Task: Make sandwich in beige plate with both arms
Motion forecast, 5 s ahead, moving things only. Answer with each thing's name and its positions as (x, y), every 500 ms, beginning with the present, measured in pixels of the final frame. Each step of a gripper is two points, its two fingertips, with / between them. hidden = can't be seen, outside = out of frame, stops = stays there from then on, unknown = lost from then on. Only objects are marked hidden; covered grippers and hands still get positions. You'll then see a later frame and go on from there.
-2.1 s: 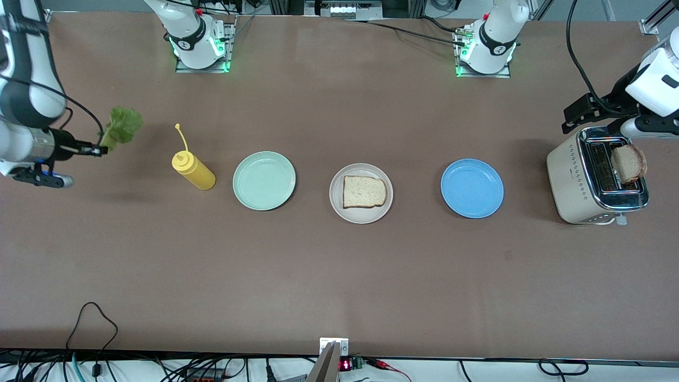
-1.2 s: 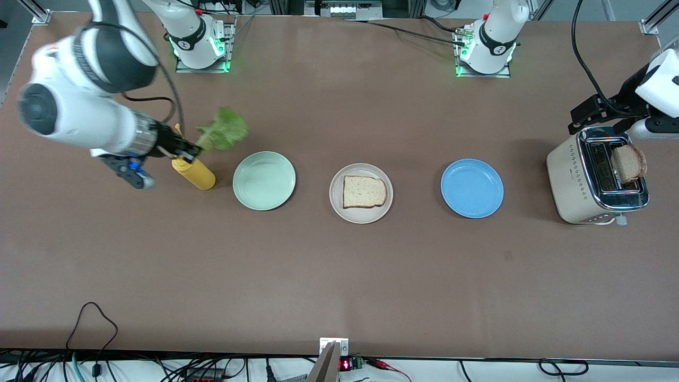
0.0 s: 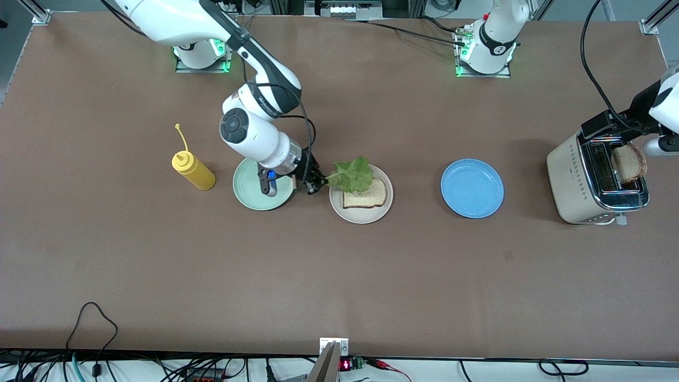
green lettuce leaf: (351, 175) (369, 185) stops
robot's left gripper: (581, 141)/(621, 139) (591, 150)/(630, 147) (591, 153)/(630, 150) (589, 153)/(629, 150) (582, 162)/(621, 159) (625, 168)/(662, 162) (634, 172)/(665, 167) (625, 163)/(655, 162) (622, 162)/(644, 163) (627, 164)/(632, 164) (649, 157)/(651, 157)
robot's right gripper: (324, 182)/(324, 183) (347, 187)/(347, 188) (347, 182)/(349, 195) (333, 178)/(338, 205) (267, 165)/(279, 193) (183, 146)/(204, 170) (94, 131)/(123, 146) (30, 113)/(68, 122) (5, 100)/(47, 107) (22, 114)/(65, 118) (30, 117)/(72, 120)

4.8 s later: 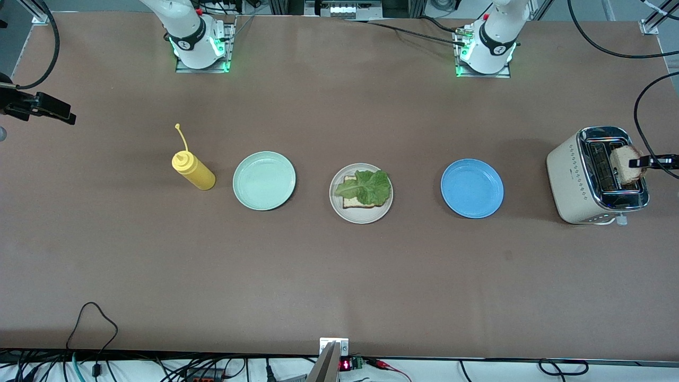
slice of toast: (626, 163) (648, 147) (541, 152) (446, 159) (396, 169) (375, 173) (355, 178) (357, 182) (361, 185) stops
robot's left gripper: (632, 164)/(634, 164) (674, 138)/(677, 139) (565, 140)/(567, 141) (449, 152)/(452, 153) (390, 164)/(393, 165) (359, 171)/(362, 171) (362, 174)/(364, 175) (369, 180)/(371, 181) (375, 184)/(376, 185) (375, 185)/(381, 188) (395, 189)/(411, 199)

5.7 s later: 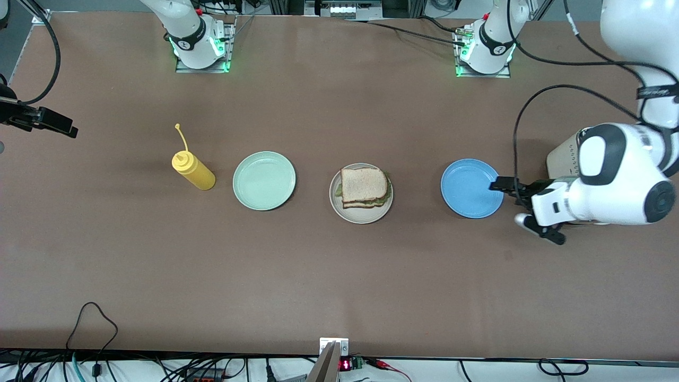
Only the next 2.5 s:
robot's left gripper: (491, 186)/(516, 200) (546, 185)/(583, 199) (580, 169)/(624, 169) (581, 151)/(624, 150) (579, 132)/(623, 131) (578, 131)/(620, 130)

